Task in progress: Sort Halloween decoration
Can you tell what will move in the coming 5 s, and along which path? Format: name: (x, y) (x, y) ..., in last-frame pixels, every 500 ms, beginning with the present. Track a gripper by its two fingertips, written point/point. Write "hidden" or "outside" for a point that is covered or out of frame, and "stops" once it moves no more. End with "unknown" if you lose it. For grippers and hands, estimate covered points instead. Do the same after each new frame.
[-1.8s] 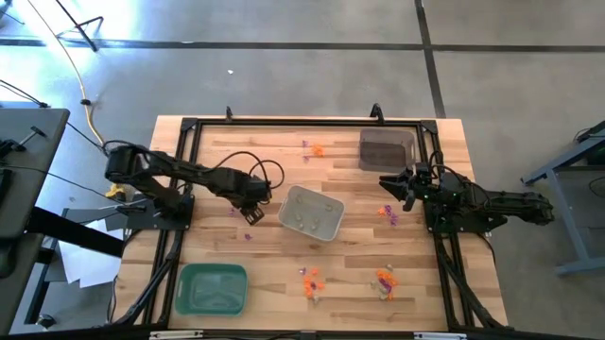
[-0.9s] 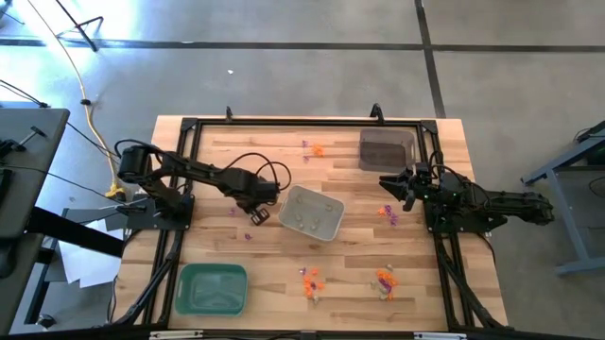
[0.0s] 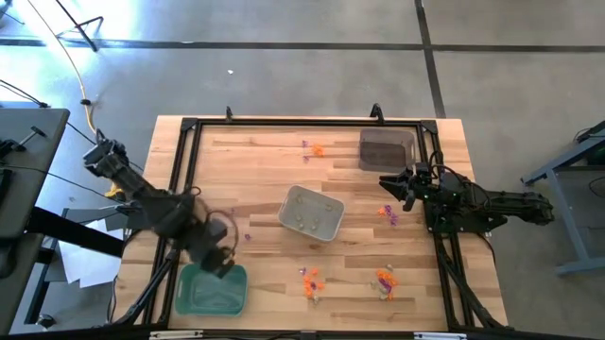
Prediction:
robot's left gripper: (212, 265)/(213, 265) (189, 276)/(190, 278) (190, 273)/(193, 279) (218, 248)/(221, 253) (244, 220)/(249, 223) (252, 210)/(257, 214) (286, 172)/(291, 175) (307, 161)/(311, 171) (317, 142)/(320, 151) (320, 138)/(325, 143) (313, 135)/(319, 140)

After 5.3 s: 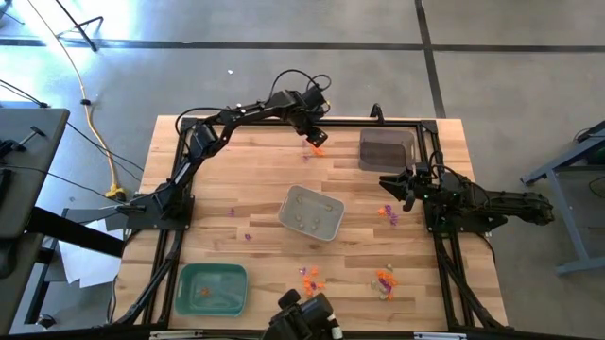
robot's left gripper: (311, 136)/(316, 141) (312, 145)/(318, 150) (314, 144)/(320, 148) (311, 146)/(317, 148) (312, 146)/(316, 148) (312, 142)/(317, 144) (311, 138)/(316, 139) (312, 151)/(315, 154) (313, 151)/(316, 154) (307, 149)/(309, 154) (309, 138)/(307, 144)

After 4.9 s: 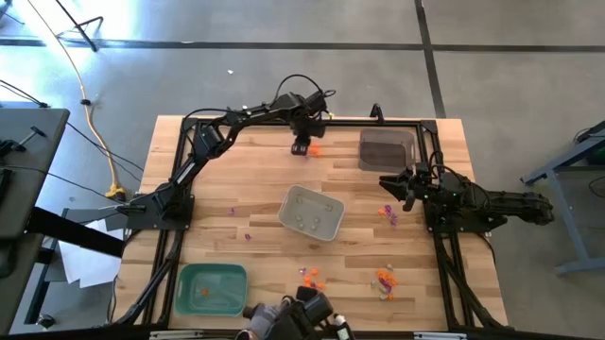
robot's left gripper: (308, 138)/(307, 144) (313, 141)/(309, 146) (307, 145)/(303, 150) (309, 148)/(306, 153) (305, 147)/(304, 149) (305, 144)/(305, 144) (310, 142)/(310, 142) (302, 154)/(302, 154) (287, 161)/(287, 161) (235, 203)/(235, 203) (209, 256)/(209, 256)

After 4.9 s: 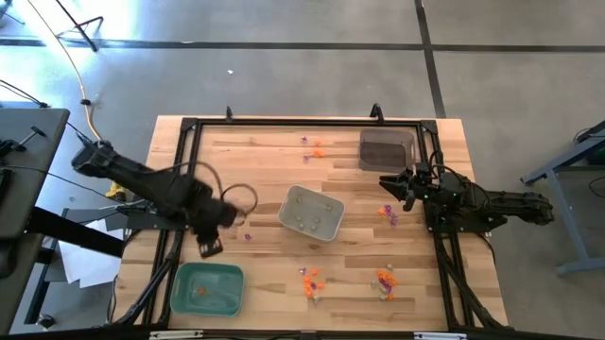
robot's left gripper: (211, 246)/(211, 246) (206, 285)/(206, 285) (222, 275)/(224, 277) (272, 214)/(274, 216) (295, 177)/(299, 183) (312, 149)/(315, 157) (319, 133)/(324, 140) (311, 135)/(314, 142) (313, 139)/(315, 146) stops

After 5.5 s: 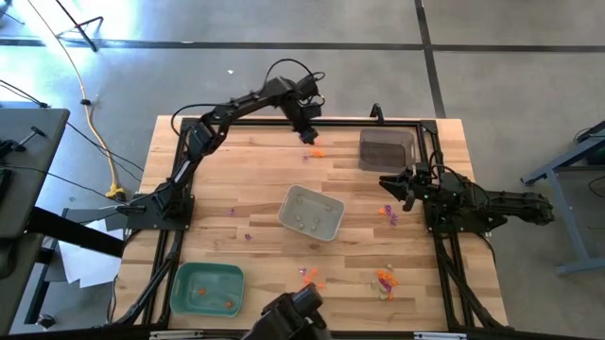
robot's left gripper: (307, 139)/(310, 144) (269, 146)/(273, 154) (226, 185)/(232, 192) (225, 206)/(230, 213) (232, 207)/(237, 213) (231, 208)/(238, 213) (226, 210)/(233, 215) (226, 210)/(230, 213) (234, 210)/(234, 210) (244, 208)/(244, 208) (258, 201)/(258, 201)

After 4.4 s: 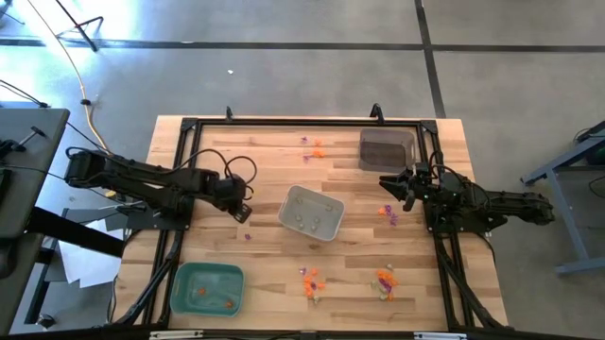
robot's left gripper: (242, 208)/(242, 208) (255, 203)/(255, 203) (268, 191)/(268, 191) (282, 182)/(282, 182) (283, 182)/(283, 182) (288, 182)/(288, 182) (328, 182)/(328, 182) (365, 161)/(365, 161) (376, 147)/(376, 147) (373, 137)/(373, 137) (371, 151)/(371, 151)
robot's right gripper: (379, 182)/(379, 179) (379, 182)/(379, 179) (379, 181)/(380, 177) (388, 161)/(388, 160) (388, 160)/(388, 160) (389, 160)/(388, 160) (411, 158)/(405, 157) (412, 165)/(405, 163) (412, 163)/(405, 161) (409, 156)/(403, 154) (406, 154)/(402, 153)

